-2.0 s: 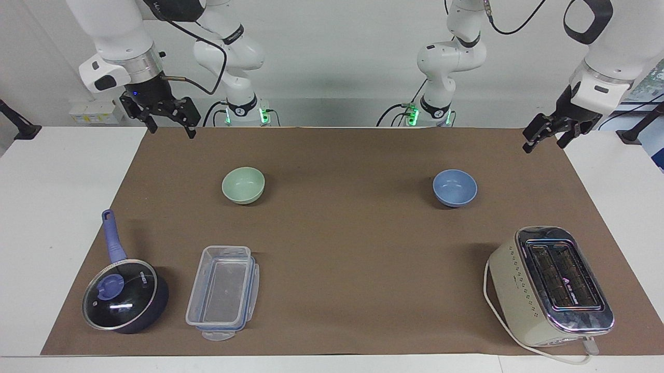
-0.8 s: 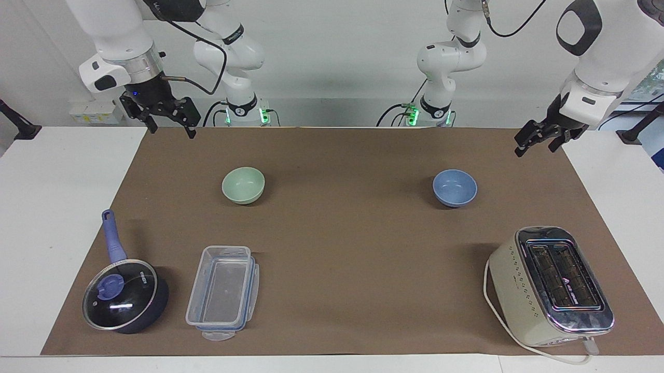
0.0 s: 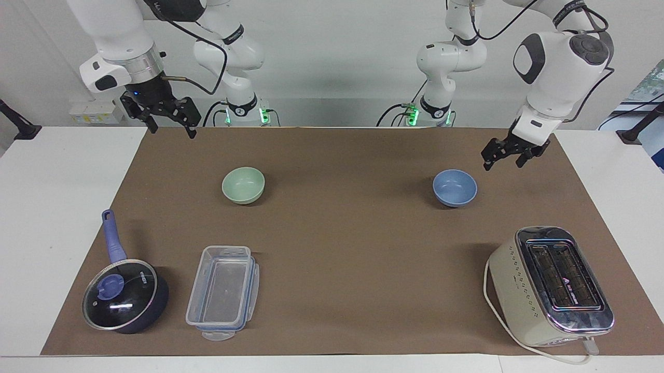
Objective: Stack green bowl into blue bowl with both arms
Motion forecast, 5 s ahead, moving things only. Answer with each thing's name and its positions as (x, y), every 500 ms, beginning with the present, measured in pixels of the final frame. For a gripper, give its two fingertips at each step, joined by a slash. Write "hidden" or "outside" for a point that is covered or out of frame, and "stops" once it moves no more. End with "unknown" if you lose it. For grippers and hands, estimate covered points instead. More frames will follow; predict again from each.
blue bowl: (454, 189) (454, 189) (454, 189) (454, 189) (454, 189) (452, 191) (466, 183) (463, 174) (429, 171) (388, 171) (351, 178)
robot's left gripper: (489, 168)/(519, 165) (477, 173)/(505, 170) (470, 180)/(497, 176) (458, 189)/(483, 186) (461, 192)/(474, 190) (470, 193)/(472, 193) (485, 187)/(487, 186) (488, 175)/(489, 175) (456, 174)/(458, 174) (405, 177)/(407, 177) (368, 183)/(370, 183)

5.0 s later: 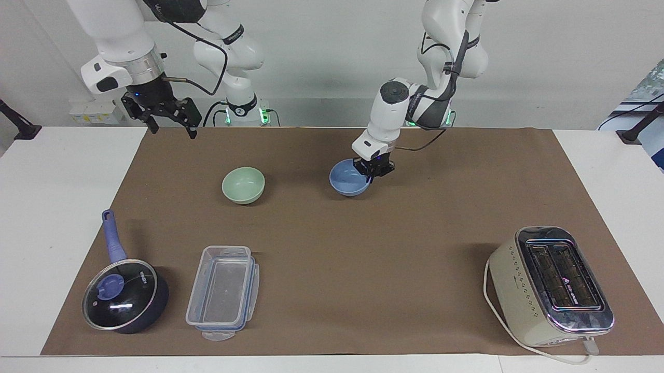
green bowl: (243, 185) (243, 185) (243, 185) (243, 185) (243, 185) (243, 185) (243, 185) (246, 190) (256, 185) (286, 176) (321, 170)
robot's left gripper: (368, 183)/(369, 183) (364, 188)/(381, 189) (402, 197)/(430, 196) (454, 197)/(483, 195) (498, 181)/(530, 180) (521, 166)/(555, 163) (525, 160)/(559, 157) stops
robot's right gripper: (156, 130)/(192, 135) (159, 133)/(194, 138) (171, 153)/(204, 158) (198, 177)/(229, 180) (209, 185)/(237, 187) (213, 188)/(240, 189) (212, 189)/(237, 190) (225, 191)/(232, 191) (234, 187)/(235, 187) (263, 179)/(264, 179) (301, 170)/(303, 170)

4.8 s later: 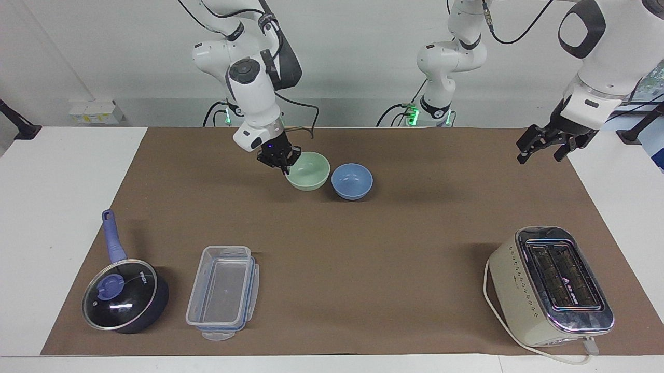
green bowl: (307, 171) (338, 169) (352, 169) (353, 172) (352, 174) stops
robot's right gripper: (286, 173)/(287, 173) (321, 169)/(322, 169) (331, 171)/(332, 171) (333, 174)/(334, 174) (332, 176)/(333, 176) (331, 177)/(333, 177) (326, 177)/(341, 175) (277, 171)/(307, 172) (208, 159)/(239, 163) (163, 123)/(197, 129) (154, 124)/(190, 130)

